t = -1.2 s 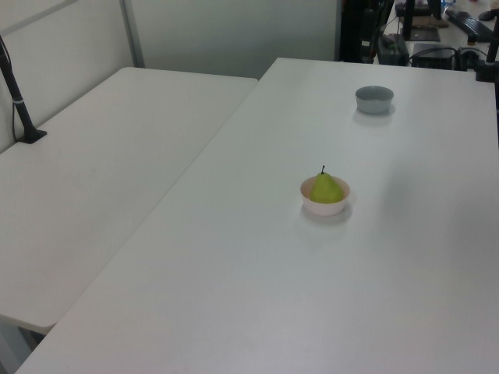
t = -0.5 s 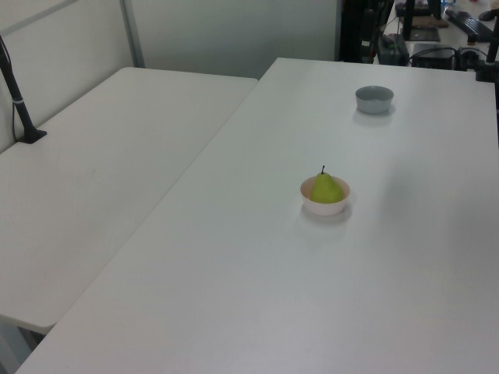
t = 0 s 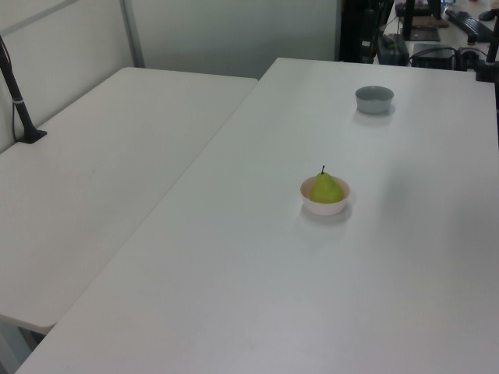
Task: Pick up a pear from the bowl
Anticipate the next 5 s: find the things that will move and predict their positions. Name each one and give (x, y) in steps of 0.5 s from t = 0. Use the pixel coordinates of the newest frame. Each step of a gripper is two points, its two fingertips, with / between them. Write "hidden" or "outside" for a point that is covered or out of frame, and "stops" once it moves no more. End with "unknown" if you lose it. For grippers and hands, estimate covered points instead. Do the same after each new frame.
green pear: (326, 190) (326, 190) (326, 190) (326, 190) (326, 190) (326, 190) (325, 190) (324, 182) (332, 147) (346, 107) (360, 72)
gripper: (372, 43)/(364, 56) (372, 50)/(380, 63) (356, 81)/(366, 94) (337, 126)/(341, 142) (331, 161)/(334, 179) (328, 176)/(331, 194) (327, 184)/(329, 196) (326, 180)/(327, 192) (331, 143)/(332, 154) (349, 93)/(348, 102) (363, 67)/(361, 75)

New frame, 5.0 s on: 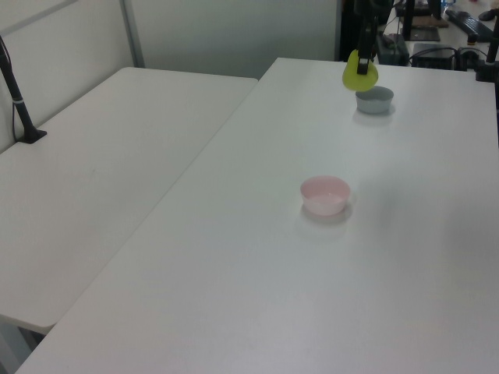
green pear: (360, 72) (368, 58) (362, 69) (349, 89) (338, 118) stops
gripper: (363, 67)/(361, 75) (370, 52)/(372, 60) (367, 61)/(367, 69) (352, 83)/(351, 92) (343, 114)/(340, 123) (343, 116)/(340, 126) (352, 92)/(347, 106) (374, 60)/(367, 73) (396, 38)/(384, 51) (387, 35)/(380, 45) (380, 37)/(373, 48)

